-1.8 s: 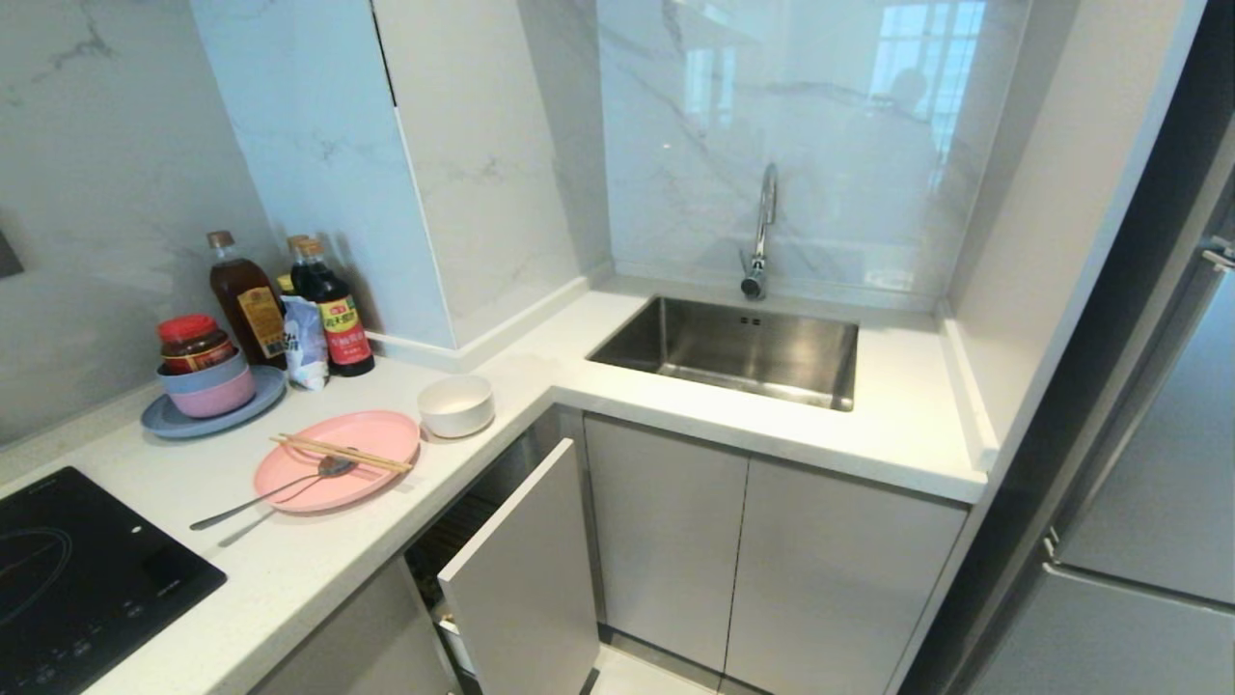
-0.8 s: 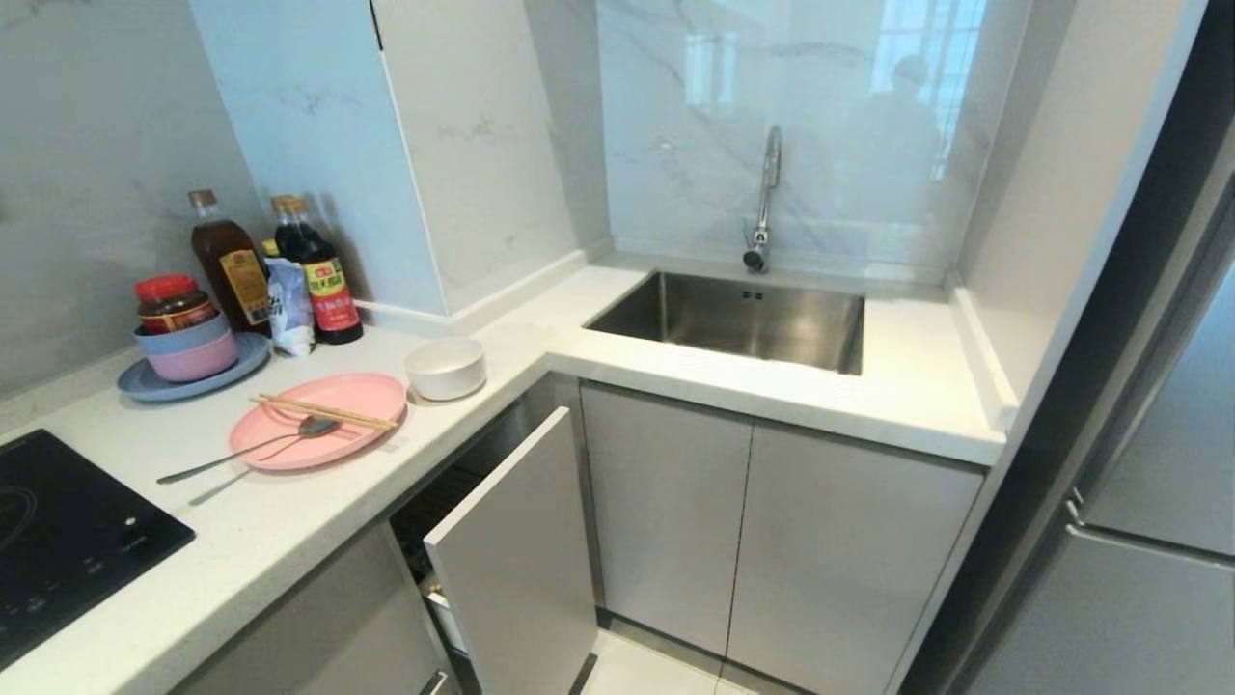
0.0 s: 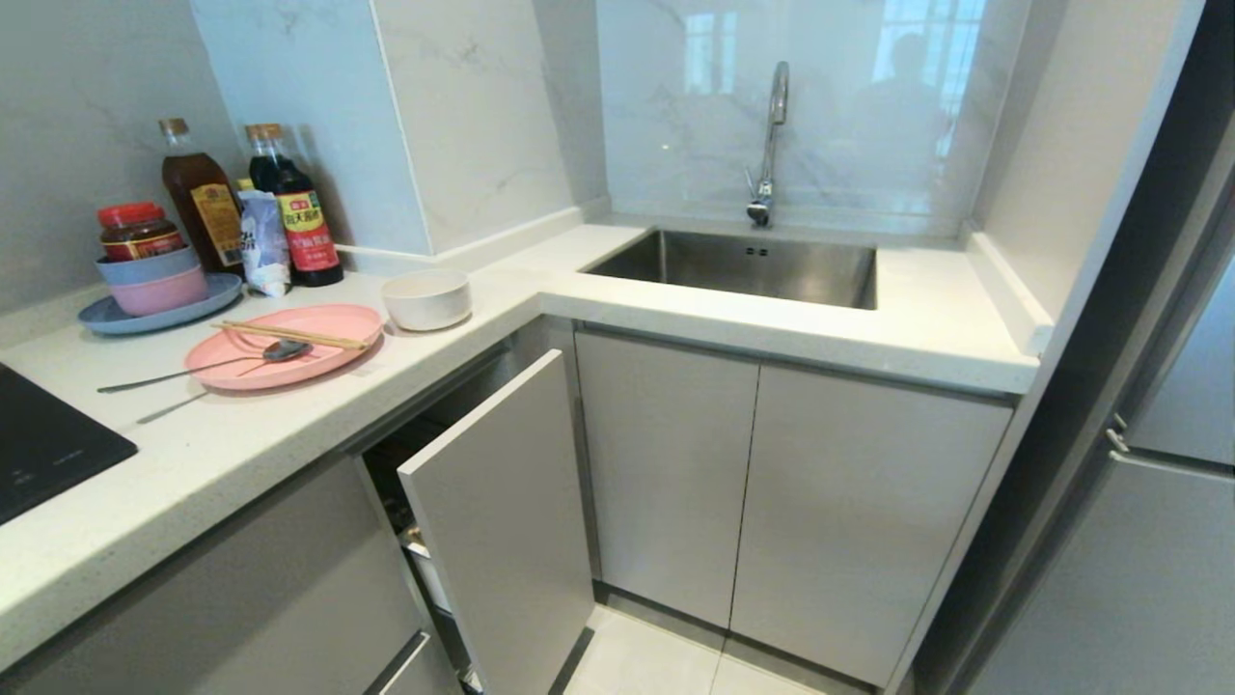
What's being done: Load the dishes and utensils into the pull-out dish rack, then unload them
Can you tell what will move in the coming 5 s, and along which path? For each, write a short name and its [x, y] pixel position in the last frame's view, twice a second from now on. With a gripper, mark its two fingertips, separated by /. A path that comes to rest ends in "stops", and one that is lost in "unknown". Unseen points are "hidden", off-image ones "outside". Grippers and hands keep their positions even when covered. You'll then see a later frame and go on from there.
robot's left gripper: outside outside outside outside outside [154, 221]/[156, 221] [376, 324]/[378, 324] [414, 364]/[416, 364] [442, 392]/[443, 392] [457, 412]/[458, 412] [472, 425]/[473, 425]

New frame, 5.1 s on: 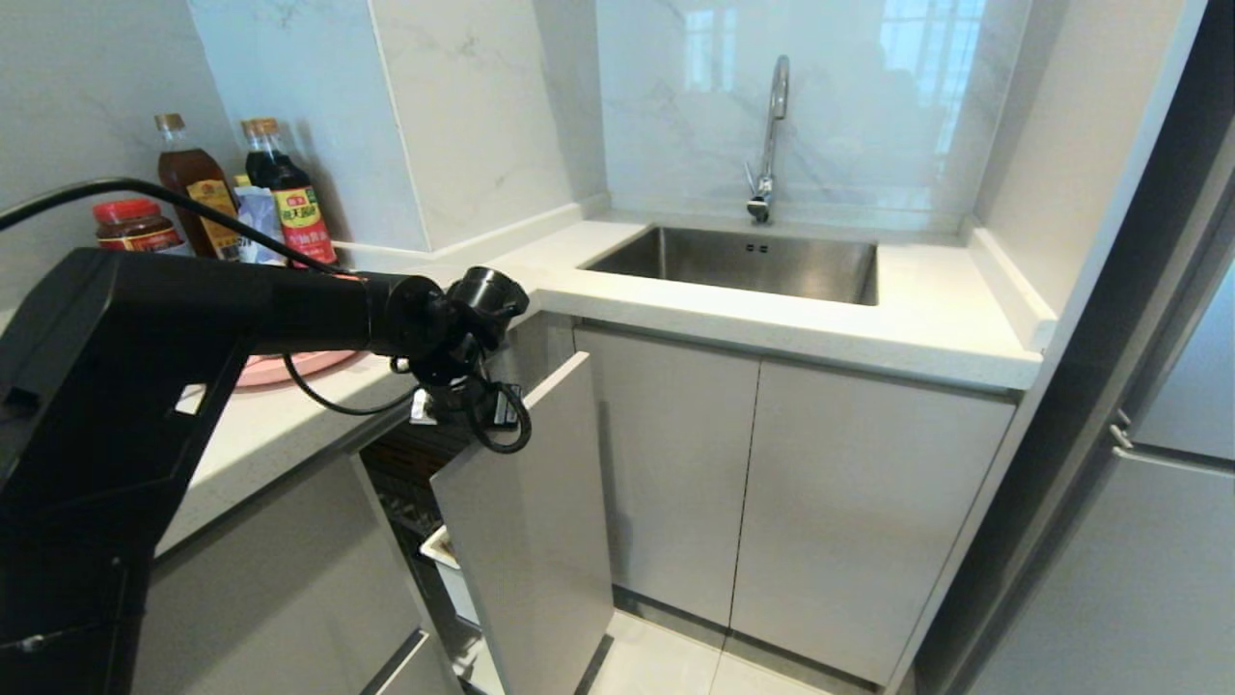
pull-out dish rack drawer: [511, 541] [528, 547] [544, 553] [555, 557] [576, 565] [592, 569] stops
robot's left gripper: [478, 429]/[479, 429] [524, 443]/[526, 443] [556, 449]/[557, 449] [590, 467]/[591, 467] [639, 496]/[641, 496] [681, 519]/[683, 519] [692, 530]/[693, 529] [659, 492]/[660, 491] [580, 377]/[581, 377] [358, 223]/[360, 222] outside

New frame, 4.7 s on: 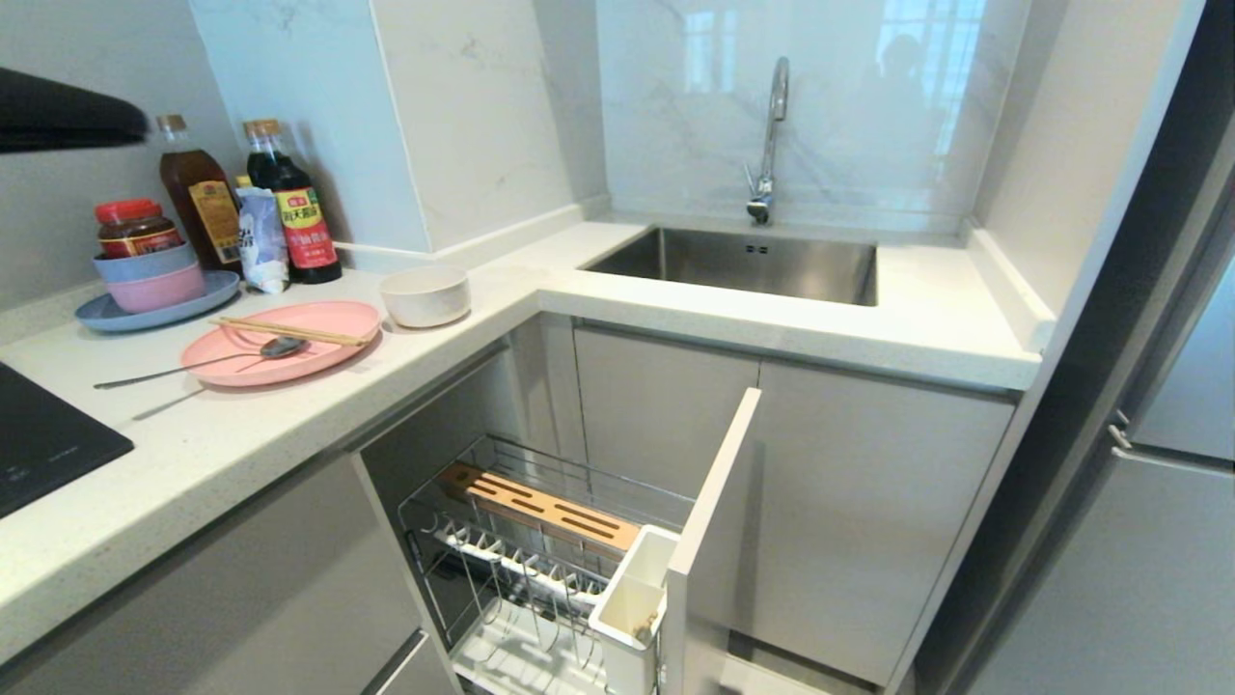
pull-out dish rack drawer: [594, 569] [594, 569] [594, 569] [594, 569] [594, 569] [594, 569] [594, 567] [590, 549] [586, 532] [582, 516] [578, 510]
white speckled bowl: [426, 297] [426, 297] [426, 297] [426, 297] [426, 297] [426, 297] [422, 293] [385, 257] [348, 221] [311, 188] [271, 162]
robot's left gripper: [198, 152]/[199, 151] outside outside outside outside outside stops

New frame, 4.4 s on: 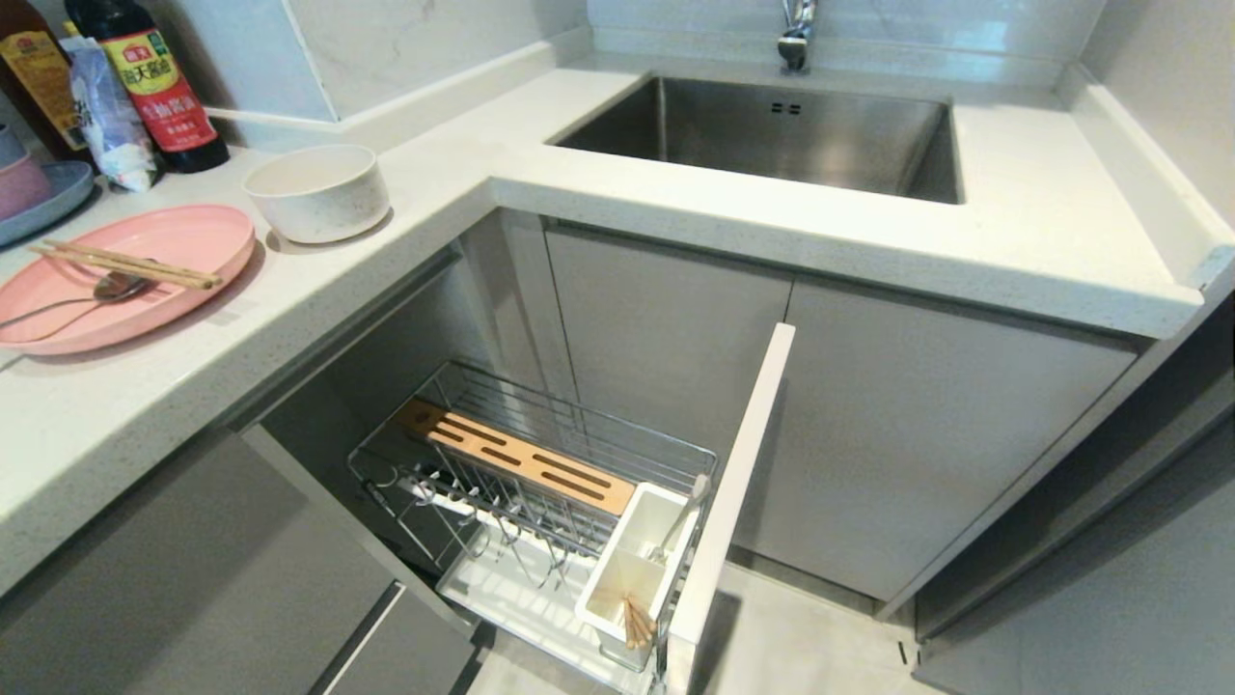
white speckled bowl: [318, 193] [279, 167] [240, 142] [224, 131] stops
robot's left gripper: outside outside outside outside outside outside outside [163, 8]/[166, 7] [255, 47]/[257, 47] [230, 56]/[294, 47] [216, 69]/[330, 60]

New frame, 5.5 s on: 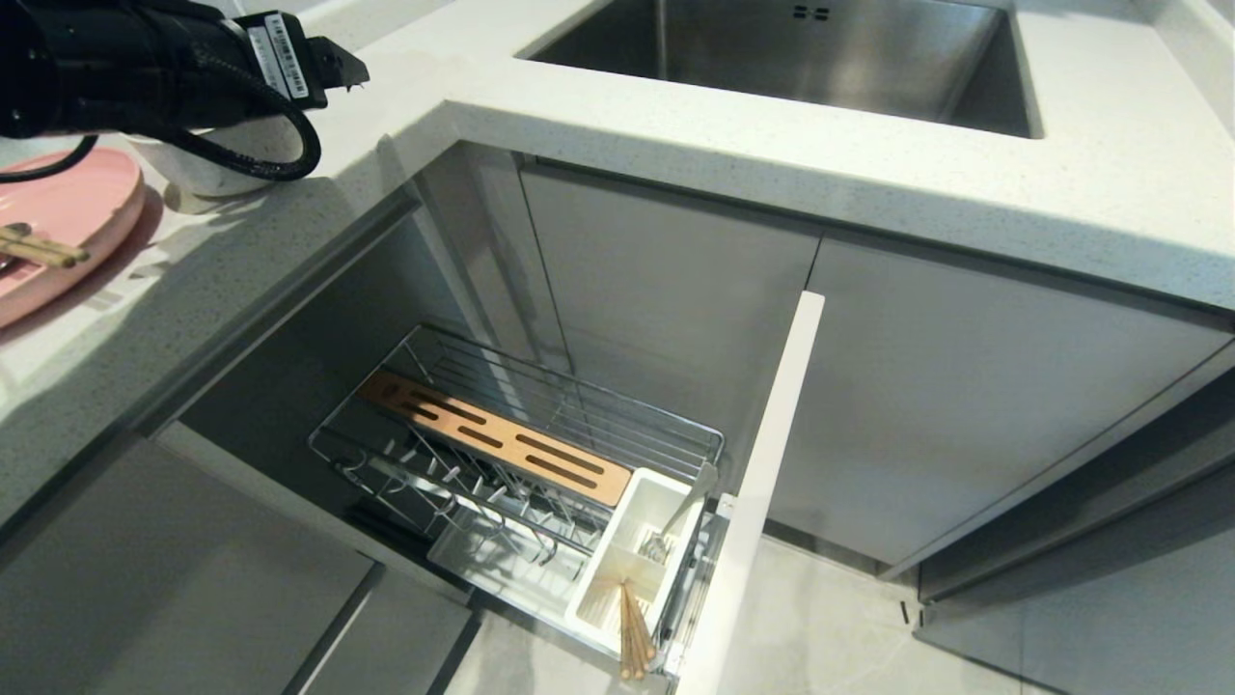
white speckled bowl: [224, 131] [230, 131] [237, 127] [223, 114] [212, 99] [222, 72] [318, 110] [498, 235] [569, 317] [581, 342] [582, 360]
robot's left gripper: [252, 88]/[373, 80] [269, 101]/[392, 93] [302, 100]/[362, 96] [329, 94]/[331, 94] [264, 22]/[266, 21] outside outside [531, 152]/[533, 150] [584, 257]/[585, 255] [596, 296]/[597, 295] [596, 318]/[597, 317]

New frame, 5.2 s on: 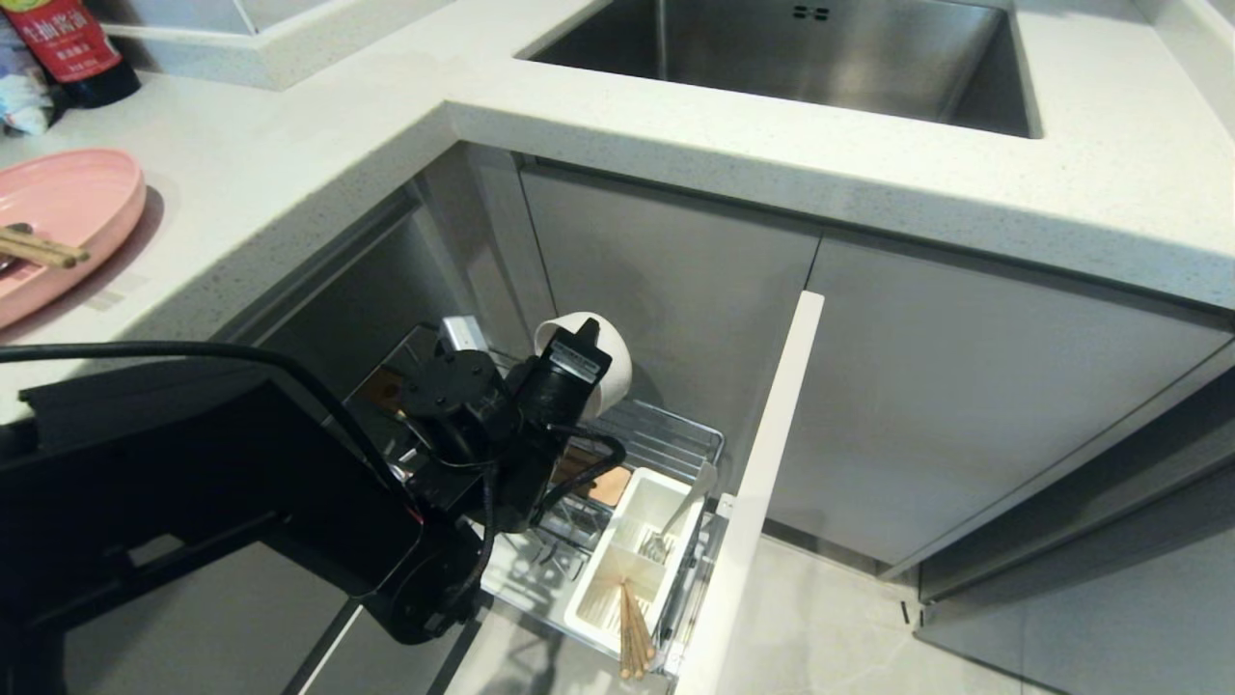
white speckled bowl: [583, 365] [583, 383] [583, 387] [583, 391] [583, 397] stops
robot's left gripper: [598, 325]/[599, 323] [607, 352]/[608, 351] [611, 358]/[612, 357] [612, 354]/[612, 353] [615, 364]/[616, 363] [609, 376]/[626, 353] [604, 376]/[643, 336] [568, 399]/[634, 358] [550, 336]/[587, 318] [474, 182]/[476, 182] outside

